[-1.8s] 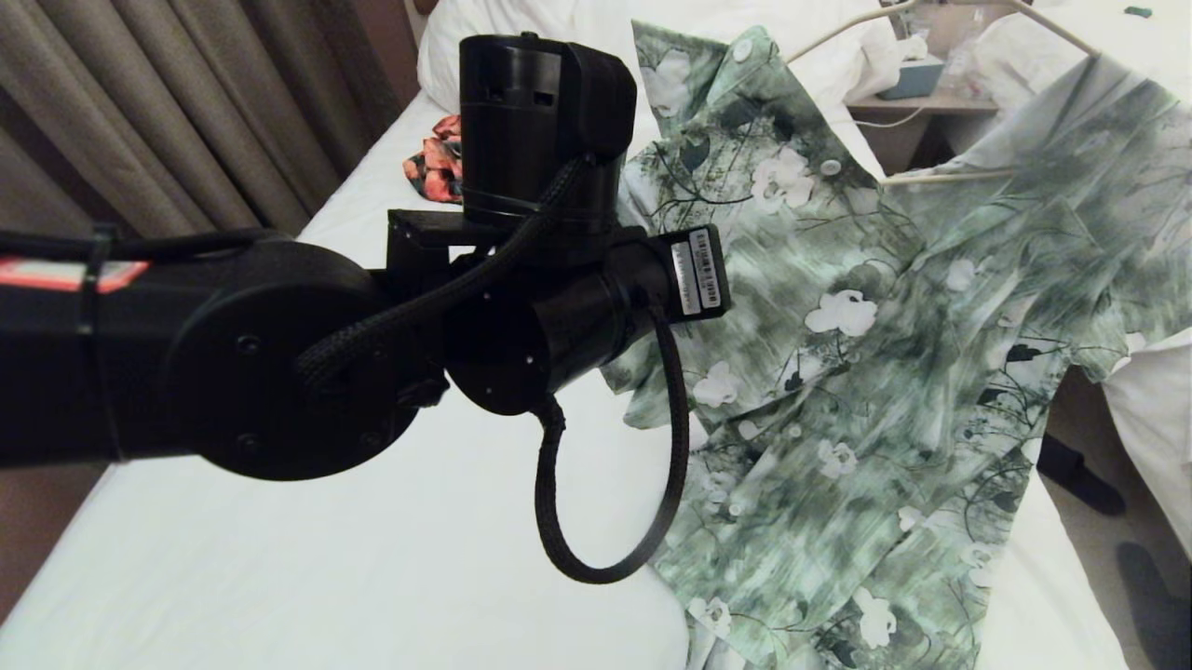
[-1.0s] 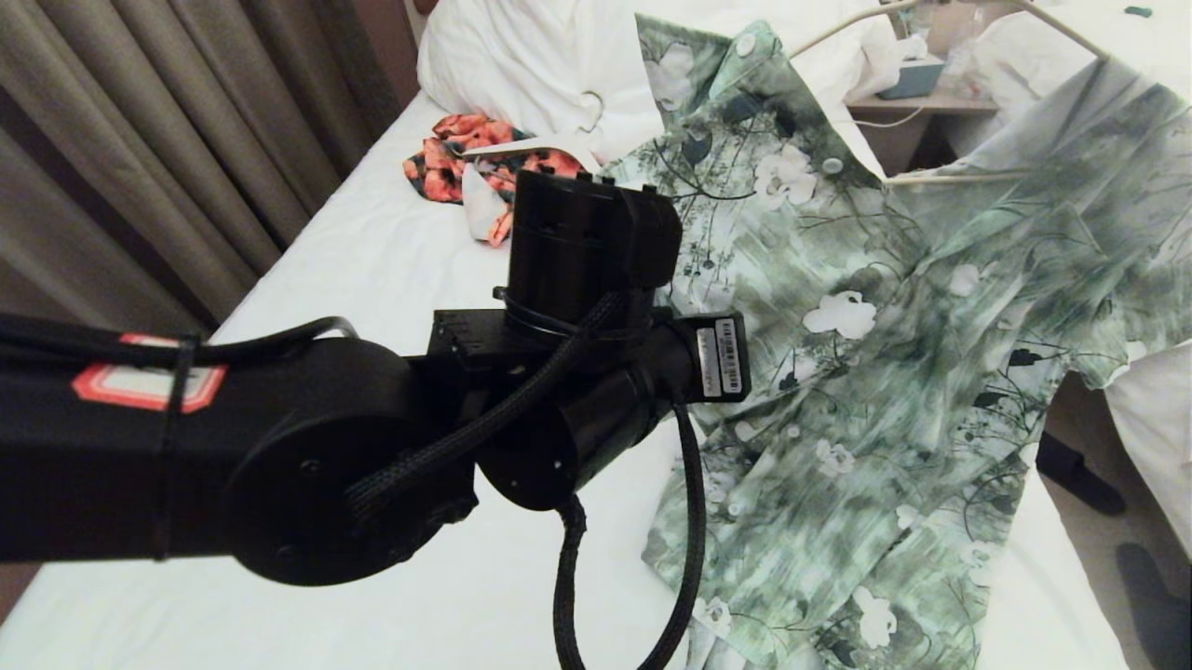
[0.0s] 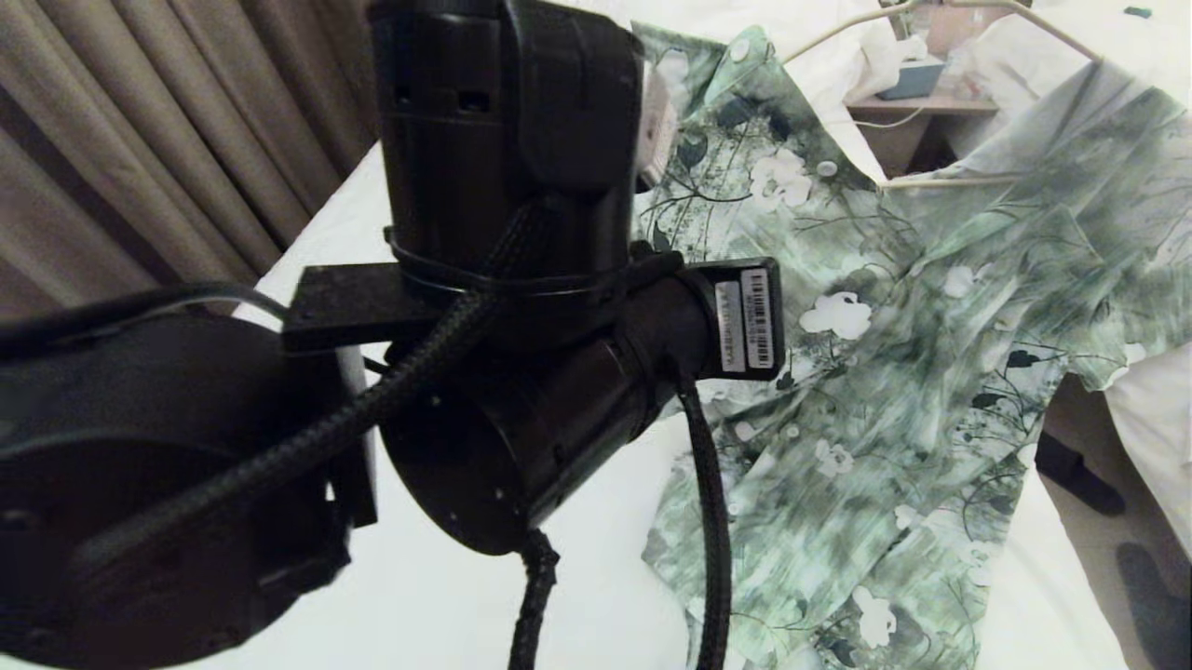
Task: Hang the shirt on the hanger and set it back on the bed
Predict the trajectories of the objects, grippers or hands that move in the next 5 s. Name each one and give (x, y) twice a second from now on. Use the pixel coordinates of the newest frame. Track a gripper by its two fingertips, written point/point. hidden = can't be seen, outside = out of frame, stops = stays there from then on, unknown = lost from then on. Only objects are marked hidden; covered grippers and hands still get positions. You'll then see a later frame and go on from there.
green floral shirt: (875, 363) (866, 367) (857, 371) (809, 385) (768, 396) (761, 394) (757, 393) (753, 393) (750, 392) (744, 389) (737, 386)
thin beige hanger: (950, 106) (940, 111) (930, 115) (853, 141) (793, 158) (796, 154) (800, 152) (804, 150) (805, 147) stops
robot's left gripper: (717, 280)/(719, 280) (865, 223)/(868, 224) (941, 223)/(944, 224) (869, 260)/(872, 261) (820, 247)/(823, 248) (831, 267)/(834, 268) (826, 305)/(828, 306) (832, 292)/(834, 294) (837, 293)/(839, 294) (842, 298)/(844, 299) (847, 285)/(849, 286)

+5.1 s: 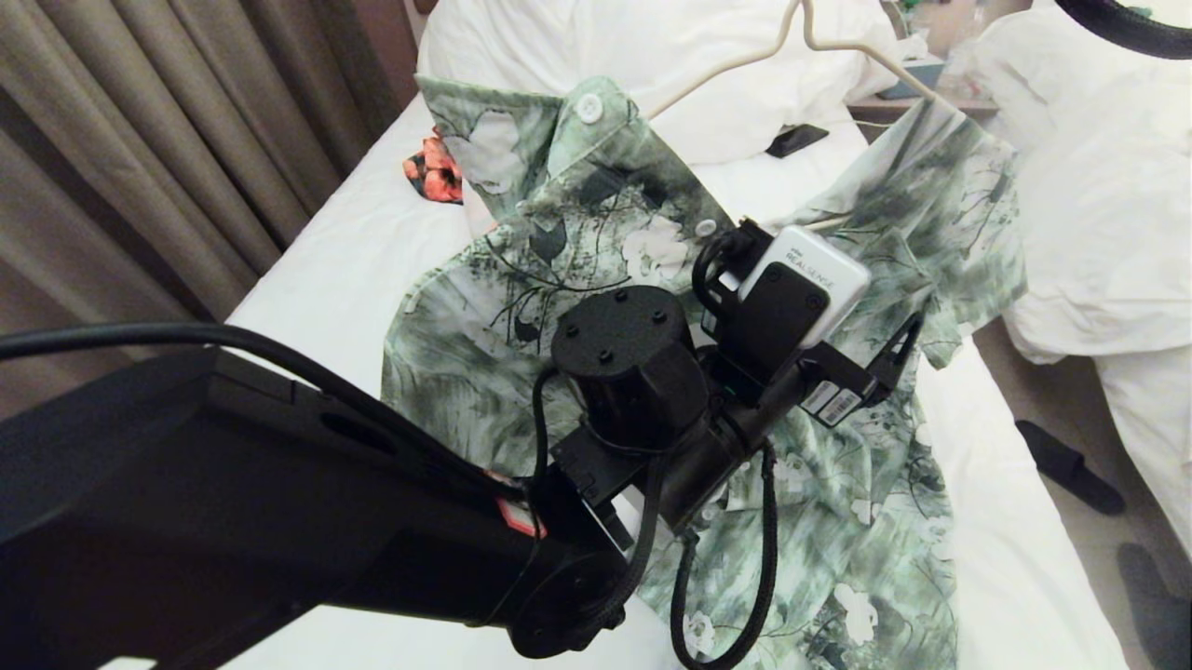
green floral shirt: (736, 385) (736, 384) (736, 382) (745, 377) (761, 369) (777, 362) (784, 360) (788, 361) (791, 363) (801, 364) (814, 365)
thin beige hanger: (805, 138) (808, 136) (811, 135) (812, 135) (811, 137) (810, 139) (817, 135) (827, 129) (837, 123) (858, 119) (883, 116)
robot's left gripper: (846, 278)/(848, 280) (850, 277)/(852, 279) (853, 276)/(855, 277) (856, 273)/(858, 275) (846, 205)/(849, 207) (822, 147)/(825, 148) (810, 204)/(813, 205) (837, 209)/(840, 210) (876, 239)/(879, 241) (906, 238)/(910, 239) (846, 351)/(849, 353)

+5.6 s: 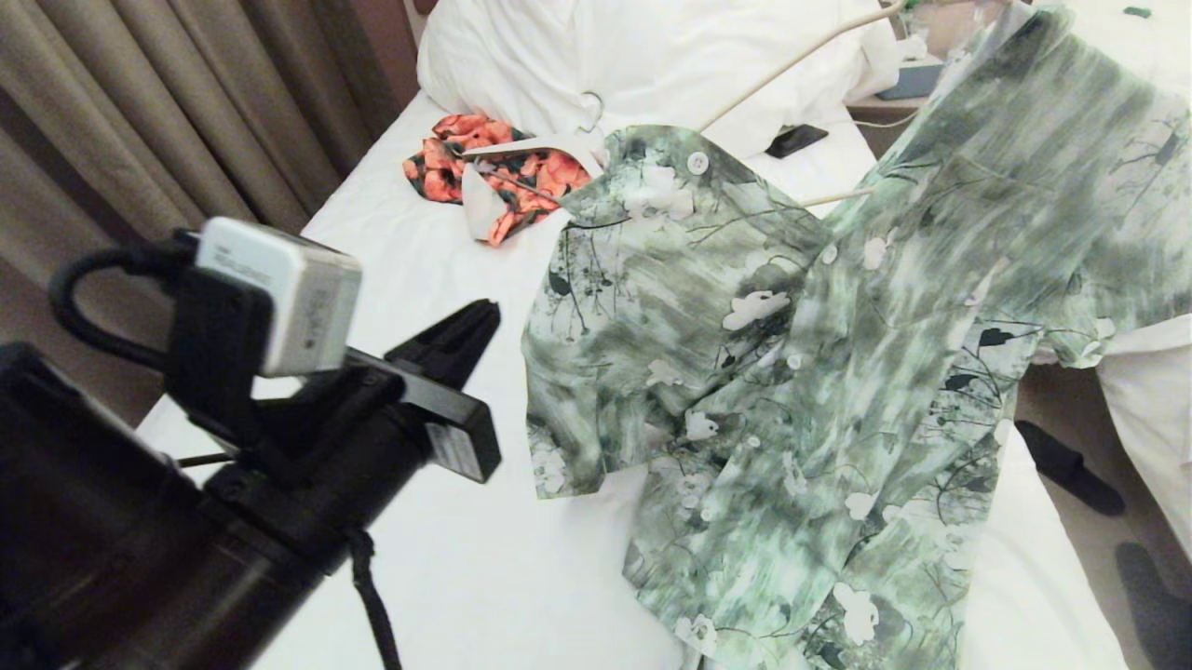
green floral shirt: (829, 367) (852, 352) (875, 337) (892, 324) (882, 318) (872, 311) (870, 309) (875, 311) stops
thin beige hanger: (913, 112) (929, 80) (946, 48) (963, 22) (983, 18) (1003, 14) (1019, 10) stops
robot's left gripper: (490, 311)/(493, 312) (156, 331)/(159, 331) outside outside outside outside outside outside outside outside (68, 656)/(70, 656)

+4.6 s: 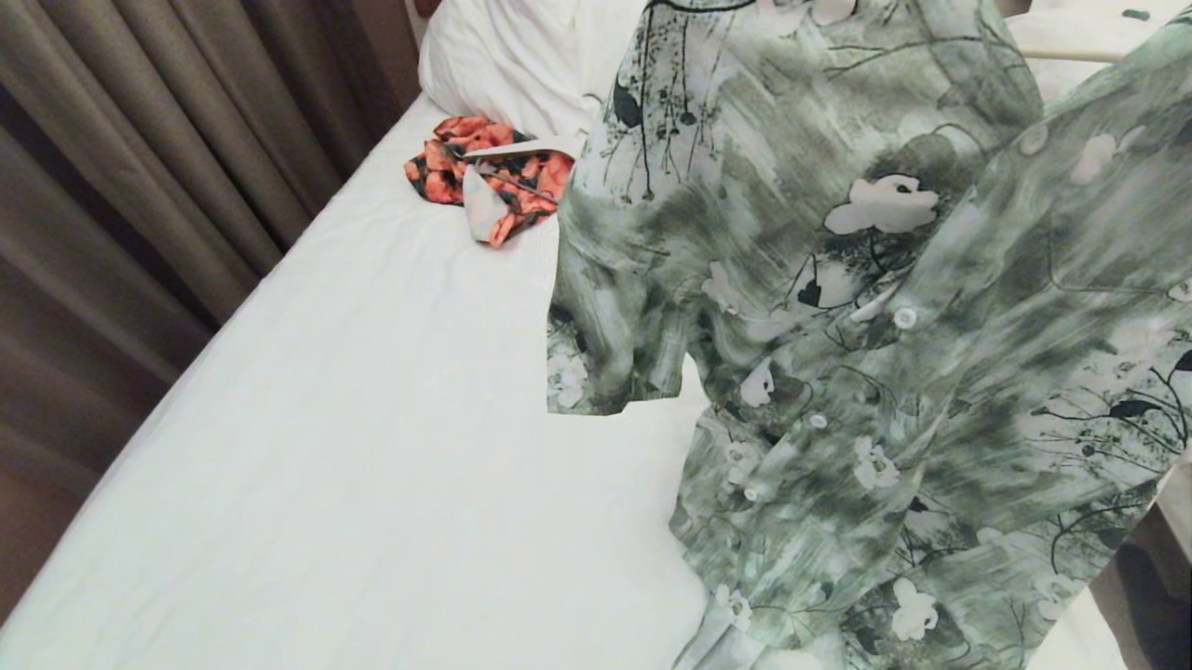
green floral shirt: (875, 311) (881, 314) (886, 317) (890, 320) (890, 322) (890, 324) (892, 324) (895, 324) (899, 324) (892, 320) (874, 326)
thin beige hanger: (1024, 9) (1021, 14) (1018, 19) (1015, 23) (1006, 29) (998, 35) (995, 37) (995, 37) (995, 35) (989, 31) (967, 22)
robot's left gripper: outside (96, 619)/(98, 619) (335, 360)/(336, 360) (540, 273)/(541, 273) (621, 246)/(622, 246) (608, 234)/(609, 235) (654, 206)/(655, 207) (719, 224)/(720, 224) (730, 225)/(731, 226) (707, 215)/(709, 216) (608, 205)/(610, 206)

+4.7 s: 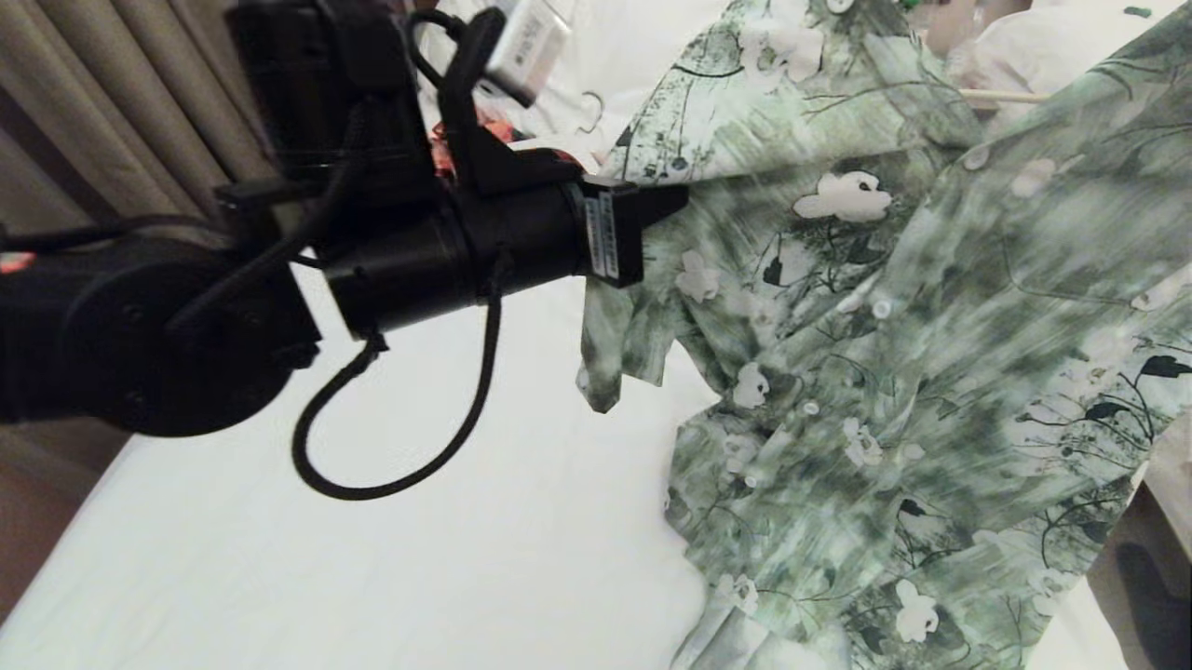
green floral shirt: (888, 318) (871, 335) (908, 403) (934, 425) (936, 434) (922, 441) (922, 454) (899, 456) (879, 462) (870, 467) (865, 480)
thin beige hanger: (987, 30) (961, 19) (977, 26) (968, 54) (955, 77) (937, 95) (929, 108) (900, 116) (853, 144) (833, 151) (825, 144)
robot's left gripper: (678, 195)/(679, 196) (606, 230)/(608, 231) (669, 369)/(671, 370) (815, 362)/(818, 363) (812, 397)/(814, 398) (847, 342)/(850, 343) (976, 362)/(980, 363) (764, 389)/(766, 390) (625, 349)/(648, 351) (514, 380)/(557, 386) (254, 444)/(276, 442)

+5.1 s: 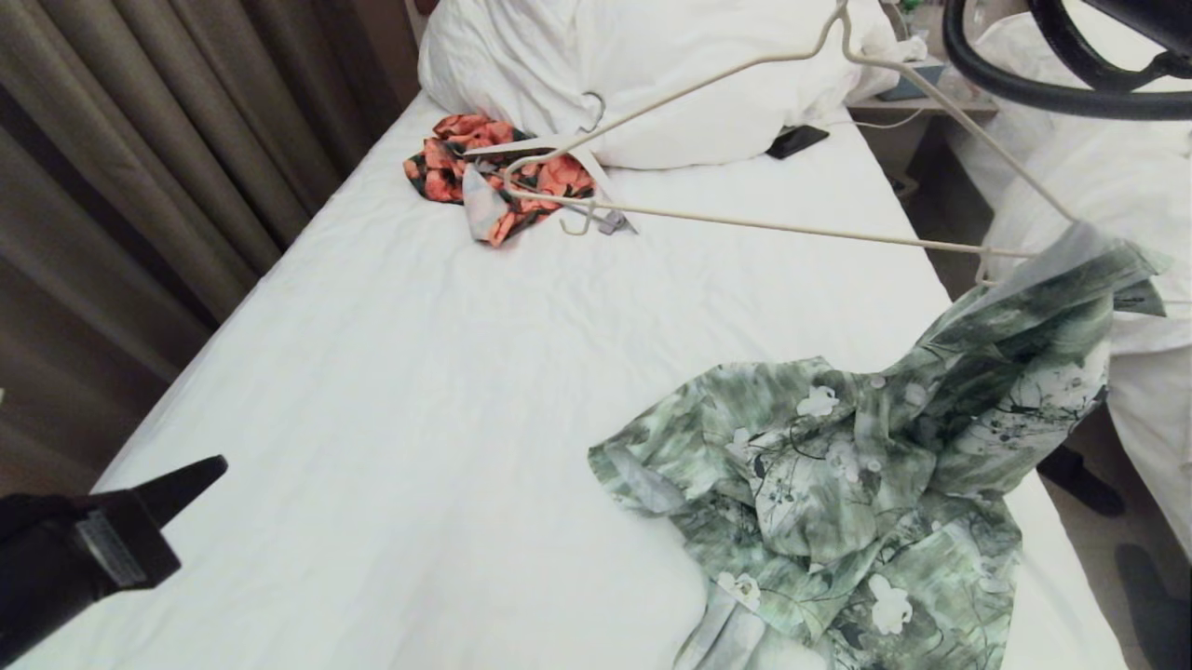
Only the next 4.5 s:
green floral shirt: (864, 484) (859, 493) (854, 502) (851, 508) stops
thin beige hanger: (823, 141) (822, 125) (820, 108) (818, 126) (825, 224) (809, 315) (792, 354) stops
robot's left gripper: (214, 466)/(216, 465) (134, 506)/(136, 506) (126, 521)/(128, 521) (124, 520)/(126, 519) (102, 536)/(103, 536) (85, 551)/(87, 551) (65, 596)/(66, 596) (26, 605)/(27, 605) outside outside
robot's right gripper: outside outside outside outside outside (671, 197)/(755, 205) (676, 336)/(759, 332) (755, 346)/(757, 346) (917, 352)/(919, 352) outside

